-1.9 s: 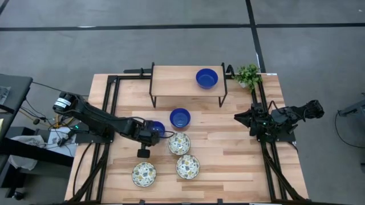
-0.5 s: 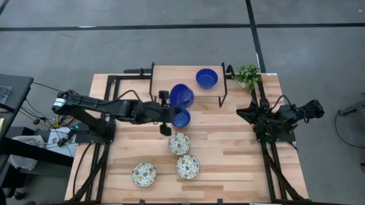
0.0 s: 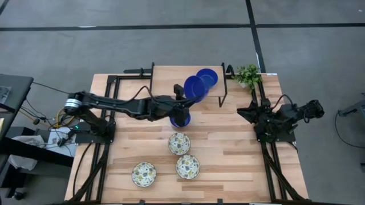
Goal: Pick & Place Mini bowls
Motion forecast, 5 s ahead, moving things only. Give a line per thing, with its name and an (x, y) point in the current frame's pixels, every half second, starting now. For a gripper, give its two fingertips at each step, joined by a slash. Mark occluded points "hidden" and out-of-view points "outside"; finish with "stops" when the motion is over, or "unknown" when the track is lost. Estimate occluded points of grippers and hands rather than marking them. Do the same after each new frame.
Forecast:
robot's right gripper: (237, 112)/(237, 110) (236, 104)/(236, 101) (226, 95)/(228, 92) (216, 85)/(218, 82) (209, 86)/(211, 83) (204, 88)/(209, 82) (205, 86)/(209, 82) (205, 85)/(207, 83) stops

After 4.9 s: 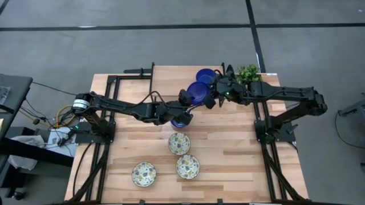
blue mini bowl: (198, 93) (200, 95) (203, 88) (212, 76) (213, 74) (208, 75) (208, 73) (208, 72) (207, 74) stops
robot's left gripper: (195, 97)/(193, 101) (194, 92)/(191, 100) (179, 83)/(182, 92) (159, 76)/(167, 86) (146, 86)/(154, 96) (142, 89)/(149, 99) (143, 90)/(149, 99) (144, 90)/(150, 99) stops
robot's right gripper: (207, 86)/(207, 86) (208, 86)/(208, 86) (212, 80)/(212, 80) (220, 69)/(220, 69) (221, 66)/(221, 66) (215, 67)/(215, 67) (214, 64)/(214, 64) (214, 64)/(214, 64) (213, 66)/(213, 66) (212, 68)/(212, 68) (213, 70)/(213, 70)

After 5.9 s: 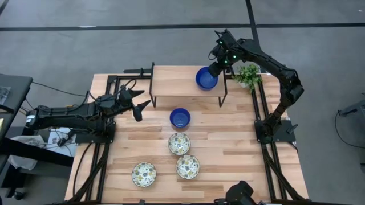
robot's left gripper: (146, 91)/(151, 100) (146, 91)/(151, 100) (146, 91)/(151, 100) (146, 91)/(151, 100) (146, 91)/(151, 100) (146, 91)/(151, 100) (146, 91)/(151, 100) (146, 90)/(151, 99) (152, 96)/(156, 105) (166, 98)/(169, 109) (170, 106)/(174, 116)
robot's right gripper: (212, 70)/(213, 69) (212, 67)/(215, 65) (214, 70)/(214, 70) (212, 72)/(212, 72) (212, 71)/(212, 71) (220, 70)/(220, 70) (231, 76)/(231, 76) (238, 88)/(238, 88) (238, 97)/(238, 97) (236, 100)/(236, 100) (237, 101)/(237, 101)

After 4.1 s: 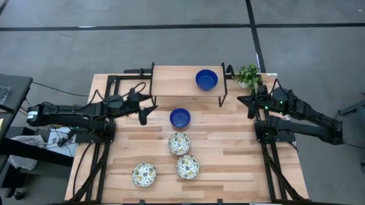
robot's left gripper: (154, 97)/(158, 106) (168, 99)/(171, 110) (170, 108)/(173, 118) (167, 111)/(172, 119) (167, 116)/(173, 122) (166, 118)/(174, 122) (167, 116)/(174, 120) (167, 115)/(174, 119) (168, 116)/(176, 120) stops

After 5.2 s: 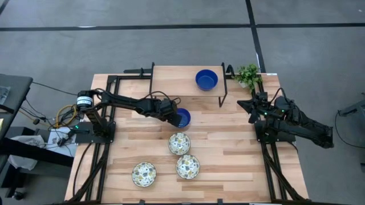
blue mini bowl: (180, 118) (181, 121) (181, 118) (185, 121) (190, 118) (195, 104) (195, 90) (194, 83) stops
robot's left gripper: (171, 117)/(173, 118) (172, 118)/(172, 118) (173, 114)/(173, 114) (175, 115)/(175, 115) (183, 114)/(183, 114) (186, 97)/(186, 97) (186, 82)/(186, 82) (184, 76)/(184, 76) stops
robot's right gripper: (237, 102)/(237, 102) (237, 102)/(237, 102) (237, 102)/(237, 102) (237, 101)/(237, 101) (238, 99)/(238, 99) (233, 94)/(233, 94) (224, 84)/(224, 84) (211, 82)/(213, 80) (205, 81)/(208, 77) (201, 81)/(205, 76) (201, 79)/(205, 74)

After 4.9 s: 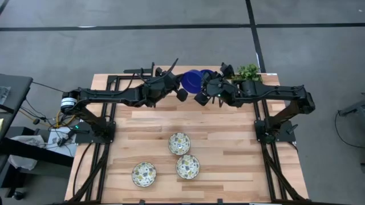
blue mini bowl: (193, 81) (194, 83) (195, 83) (196, 85) (198, 87) (202, 81) (207, 76) (209, 73) (207, 76) (206, 78) (206, 79)
robot's left gripper: (184, 75)/(184, 75) (185, 76)/(185, 76) (186, 78)/(186, 78) (188, 79)/(189, 80) (183, 72)/(190, 80) (177, 79)/(184, 90) (175, 97)/(179, 109) (160, 100)/(164, 112) (155, 100)/(158, 111) stops
robot's right gripper: (200, 79)/(204, 75) (202, 78)/(206, 73) (202, 78)/(204, 75) (205, 77)/(205, 77) (206, 77)/(206, 77) (209, 72)/(209, 72) (212, 68)/(212, 68) (215, 65)/(215, 65) (211, 70)/(211, 70) (211, 71)/(211, 71) (210, 73)/(212, 72)

